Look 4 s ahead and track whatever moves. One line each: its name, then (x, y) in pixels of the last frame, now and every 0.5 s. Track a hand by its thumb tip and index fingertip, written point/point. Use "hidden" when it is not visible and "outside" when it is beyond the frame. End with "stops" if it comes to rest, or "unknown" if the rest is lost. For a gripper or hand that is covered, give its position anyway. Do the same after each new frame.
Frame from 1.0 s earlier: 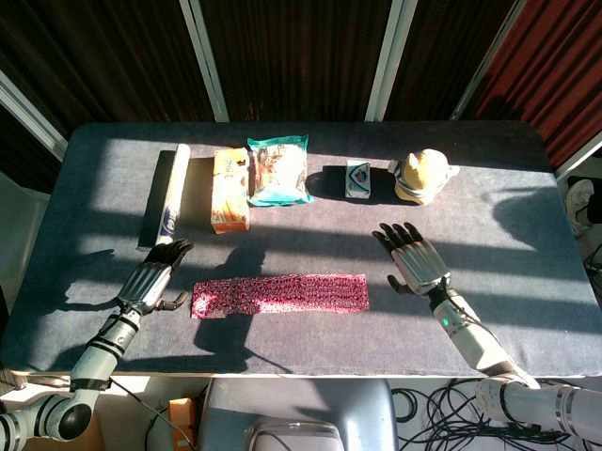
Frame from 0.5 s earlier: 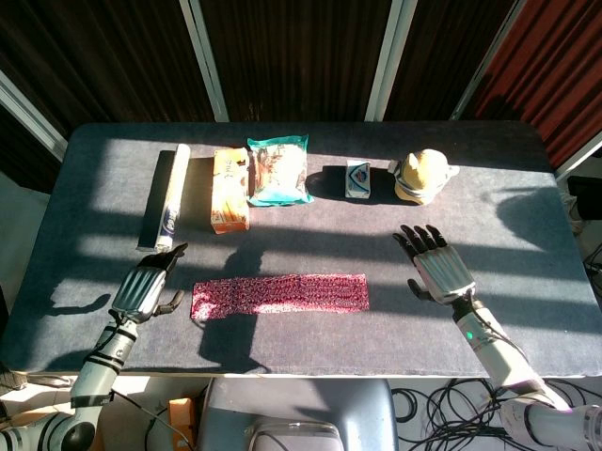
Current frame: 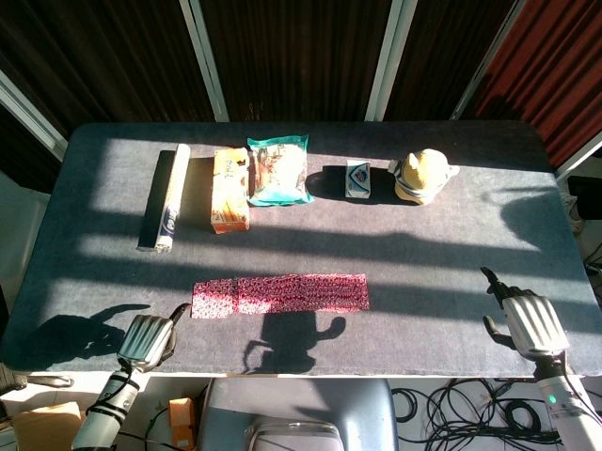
red patterned playing card: (205, 300) (205, 300) (205, 300) (196, 311) (174, 335) (174, 335) hidden (174, 335) (174, 335)
red patterned playing card: (212, 300) (212, 300) (212, 300) (212, 300) (212, 300) (212, 300) (212, 300) (209, 295) (167, 275)
left robot hand: (174, 332)/(189, 304) (183, 330)/(196, 295) (188, 333)/(198, 301) (179, 342)/(192, 311) (150, 366)/(163, 346) (176, 335)/(193, 303) (192, 331)/(205, 302) (189, 326)/(201, 297) (157, 310)/(163, 281)

